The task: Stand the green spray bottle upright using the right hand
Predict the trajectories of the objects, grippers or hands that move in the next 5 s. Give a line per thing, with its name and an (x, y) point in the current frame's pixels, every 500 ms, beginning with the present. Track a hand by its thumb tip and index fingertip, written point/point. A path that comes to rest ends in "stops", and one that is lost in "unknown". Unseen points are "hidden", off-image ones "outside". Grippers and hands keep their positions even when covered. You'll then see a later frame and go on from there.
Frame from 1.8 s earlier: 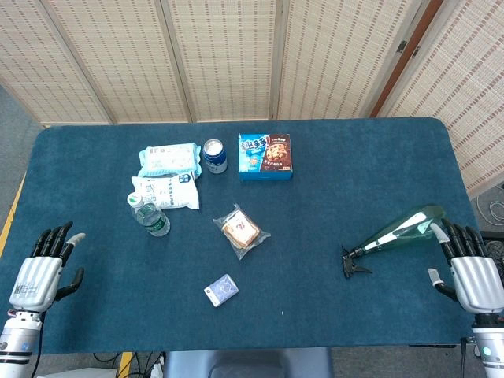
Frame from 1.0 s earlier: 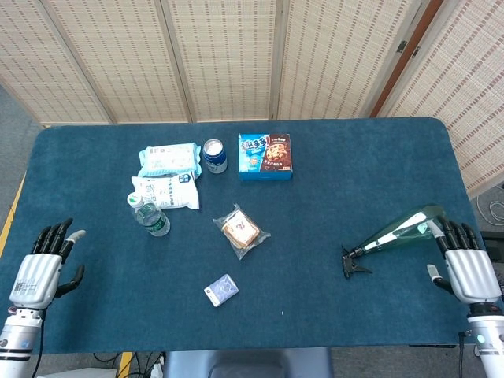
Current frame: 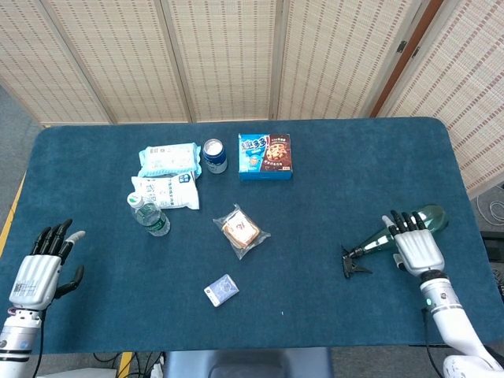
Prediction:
green spray bottle: (400, 233) (400, 233) (400, 233) (400, 233) (400, 233) (400, 233) (400, 234) (399, 235) (398, 237) (391, 233) (388, 230)
left hand: (82, 266)/(84, 232) (80, 267)/(81, 234) (77, 268)/(79, 235) (75, 269)/(75, 235) (77, 272)/(78, 239) stops
right hand: (395, 256)/(383, 217) (386, 255)/(373, 218) (379, 258)/(364, 222) (380, 259)/(365, 225) (378, 258)/(364, 224) (377, 256)/(363, 224) (377, 255)/(364, 224) (375, 253)/(362, 226) (373, 251)/(360, 225) (371, 249)/(356, 219) (370, 246)/(355, 215)

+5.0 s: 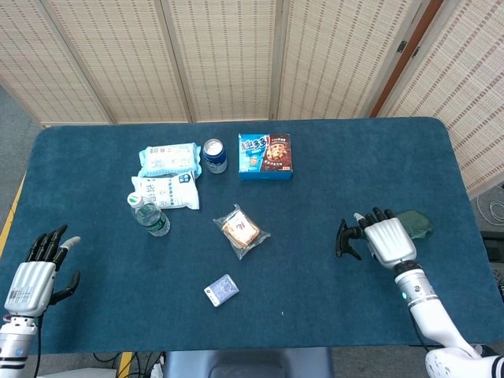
green spray bottle: (388, 230) (388, 226) (391, 227) (395, 229) (398, 230) (400, 232) (401, 228) (402, 226) stops
left hand: (78, 272)/(80, 238) (76, 272)/(79, 239) (76, 272)/(78, 239) (78, 272)/(81, 238) (78, 272)/(82, 239) (81, 274)/(85, 241) (83, 275)/(88, 242) stops
right hand: (370, 246)/(355, 215) (371, 241)/(358, 209) (381, 241)/(373, 205) (390, 240)/(387, 202) (399, 240)/(400, 203) (404, 241)/(408, 205) (405, 234)/(410, 200) (405, 232)/(410, 198) (403, 234)/(409, 199) (404, 237)/(414, 199) (412, 240)/(428, 199)

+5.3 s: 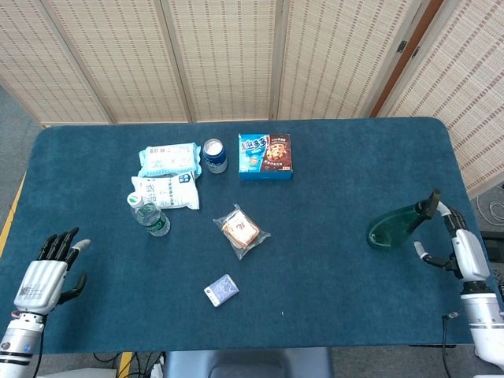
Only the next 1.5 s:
right hand: (417, 243)/(436, 203) (435, 254)/(442, 209) (450, 262)/(454, 215) (454, 264)/(458, 217)

